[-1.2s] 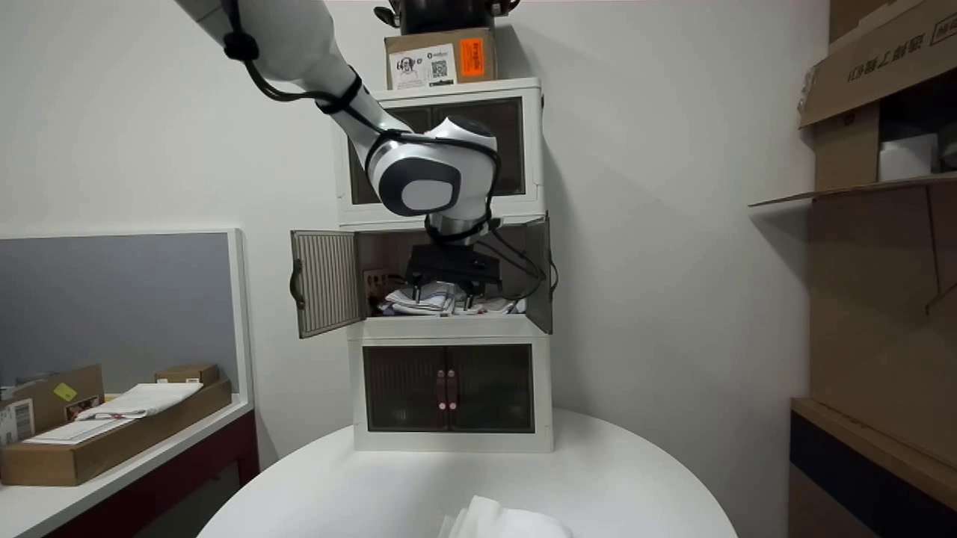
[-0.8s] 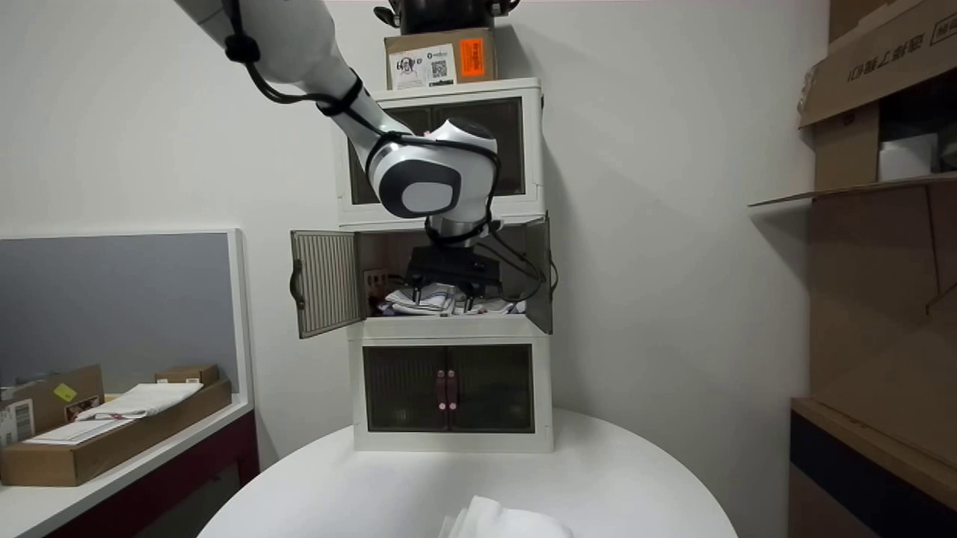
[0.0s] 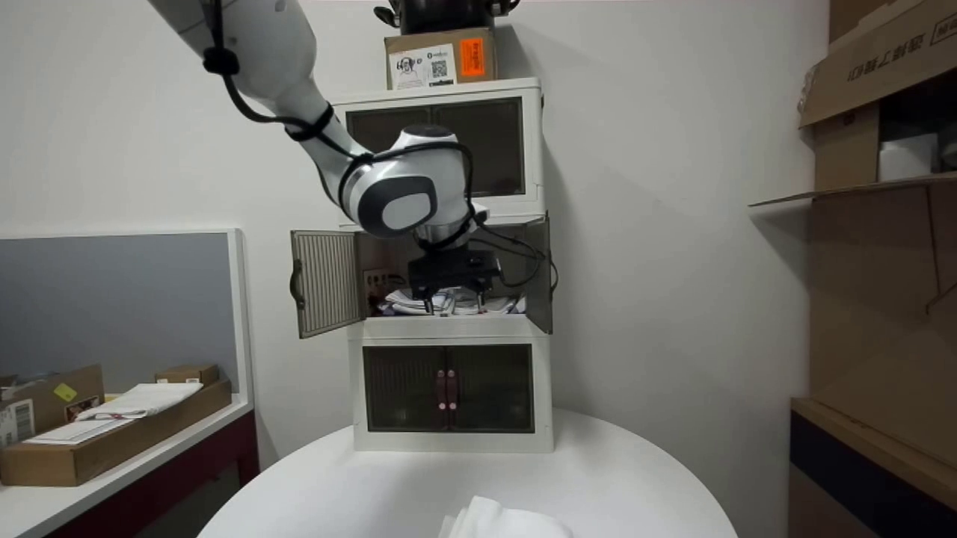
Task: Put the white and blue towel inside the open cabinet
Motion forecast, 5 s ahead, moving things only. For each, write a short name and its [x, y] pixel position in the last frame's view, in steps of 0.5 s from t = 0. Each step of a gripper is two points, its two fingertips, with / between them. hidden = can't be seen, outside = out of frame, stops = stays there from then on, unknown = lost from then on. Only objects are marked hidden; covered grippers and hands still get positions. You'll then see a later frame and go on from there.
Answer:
gripper: [478, 307]/[434, 313] [490, 315]/[449, 333] [488, 317]/[447, 335] [495, 323]/[454, 342] [506, 359]/[463, 372] [434, 346]/[401, 355] [438, 324]/[413, 321] [453, 287]/[421, 279] [446, 289]/[401, 288] [463, 269]/[409, 276] [462, 273]/[408, 280]

